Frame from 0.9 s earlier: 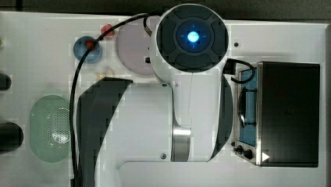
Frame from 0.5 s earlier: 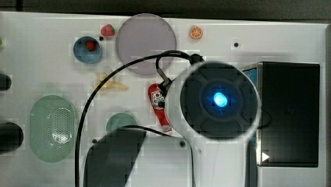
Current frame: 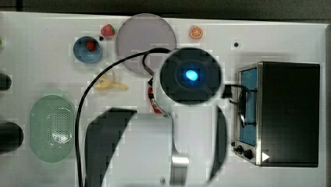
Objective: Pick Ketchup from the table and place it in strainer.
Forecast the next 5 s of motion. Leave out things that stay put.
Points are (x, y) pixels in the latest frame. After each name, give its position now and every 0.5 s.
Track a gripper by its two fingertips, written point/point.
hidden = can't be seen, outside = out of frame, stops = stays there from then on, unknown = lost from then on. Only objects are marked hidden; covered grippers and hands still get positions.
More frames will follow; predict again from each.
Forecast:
red ketchup bottle: (159, 106) hidden hidden (159, 106) (161, 105) (153, 95) (145, 85) (92, 97) (53, 117) (55, 127) hidden
gripper: (186, 114)/(161, 92) (174, 109)/(150, 104) (172, 102)/(149, 103) (170, 107)/(149, 109) (168, 112)/(152, 113) (168, 101)/(153, 102) (155, 94)/(135, 94) (98, 107)/(78, 107) (54, 130)/(34, 130) (64, 132)/(39, 129) (75, 130)/(50, 124)

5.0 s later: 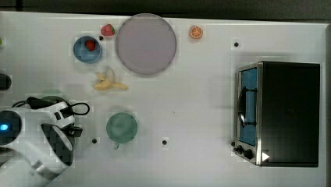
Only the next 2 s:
gripper: (76, 130)/(51, 123) (109, 114)/(80, 94) (196, 109)/(175, 75) (219, 122)/(201, 89) (188, 123)/(167, 93)

